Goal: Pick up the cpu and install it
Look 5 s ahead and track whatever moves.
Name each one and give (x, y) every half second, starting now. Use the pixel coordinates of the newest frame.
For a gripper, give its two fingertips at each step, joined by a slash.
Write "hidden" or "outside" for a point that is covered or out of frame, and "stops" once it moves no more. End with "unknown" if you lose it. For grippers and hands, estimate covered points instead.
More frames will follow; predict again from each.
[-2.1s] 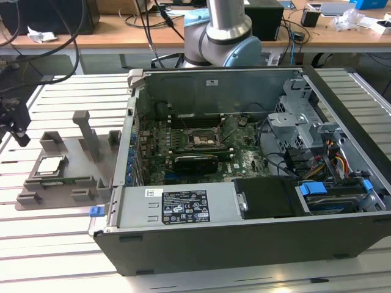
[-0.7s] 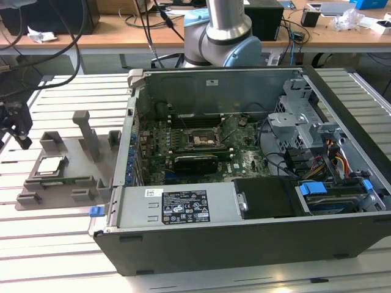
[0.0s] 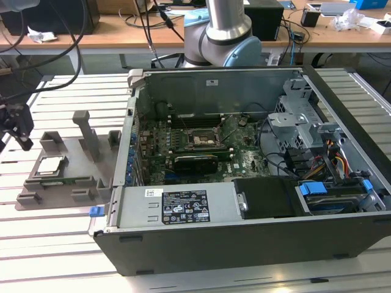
gripper: (31, 151)/(7, 152) (32, 152)/(8, 153) (33, 153)/(9, 153) (34, 154)/(10, 154) (35, 155)/(11, 156) (36, 156)/(12, 157) (36, 156)/(13, 157) (37, 157)/(14, 158) (39, 158)/(16, 159) (41, 158)/(18, 159) (43, 159)/(20, 160)

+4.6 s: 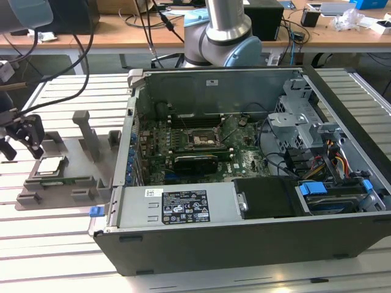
gripper: (41, 158)/(18, 159) (43, 159)/(20, 160) (47, 160)/(24, 161) (54, 163)/(32, 164) (57, 164)/(35, 165) (61, 164)/(39, 166) (63, 166)/(41, 168) (63, 167)/(42, 169) stops

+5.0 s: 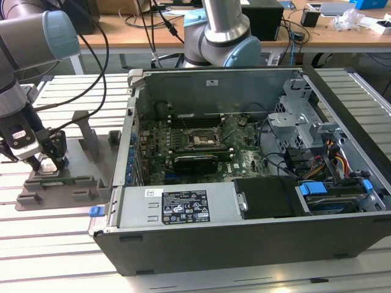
silver square CPU: (50, 165) (50, 165) (49, 164) (47, 162) (46, 160) (45, 158) (41, 154) (37, 150) (34, 146) (32, 144) (29, 141)
gripper: (63, 168)/(44, 170) (63, 168)/(44, 170) (63, 168)/(44, 170) (63, 168)/(44, 170) (61, 166)/(42, 167) (58, 162)/(39, 163) (55, 157)/(35, 158) (52, 153)/(32, 154) (50, 149)/(29, 151) (48, 146)/(27, 148) (46, 143)/(25, 145)

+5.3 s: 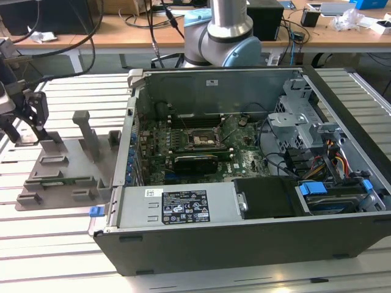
silver square CPU: (28, 139) (25, 135) (22, 131) (19, 126) (16, 121) (12, 116) (9, 110) (4, 103) (1, 97) hidden hidden
gripper: (45, 141)/(23, 143) (43, 137)/(21, 139) (40, 134)/(18, 136) (37, 130)/(15, 131) (35, 126)/(12, 127) (32, 121)/(8, 123) (28, 116)/(4, 118) (24, 109)/outside (21, 104)/outside (17, 98)/outside (13, 91)/outside

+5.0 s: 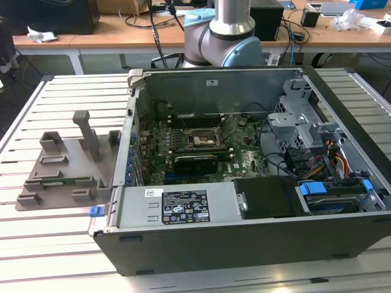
silver square CPU: hidden hidden (3, 84) (16, 83) (29, 83) (44, 82) (58, 81) (72, 81) (87, 80) (100, 79) (107, 78)
gripper: (13, 91)/outside (13, 91)/outside (19, 91)/outside (33, 91)/(6, 92) (46, 90)/(20, 92) (60, 89)/(34, 91) (75, 89)/(49, 90) (90, 88)/(64, 89) (103, 87)/(78, 88) (115, 86)/(89, 88) (122, 86)/(97, 87)

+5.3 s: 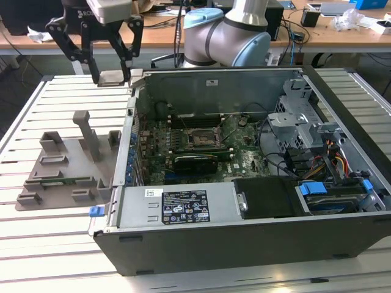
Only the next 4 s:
silver square CPU: (111, 78) (119, 77) (127, 76) (135, 76) (143, 75) (152, 73) (160, 72) (167, 72) (172, 72)
gripper: (126, 86)/(101, 87) (133, 85)/(108, 87) (143, 84)/(118, 86) (149, 84)/(124, 85) (155, 83)/(131, 85) (164, 81)/(140, 82) (174, 79)/(150, 80) (179, 78)/(156, 80) (183, 79)/(160, 80)

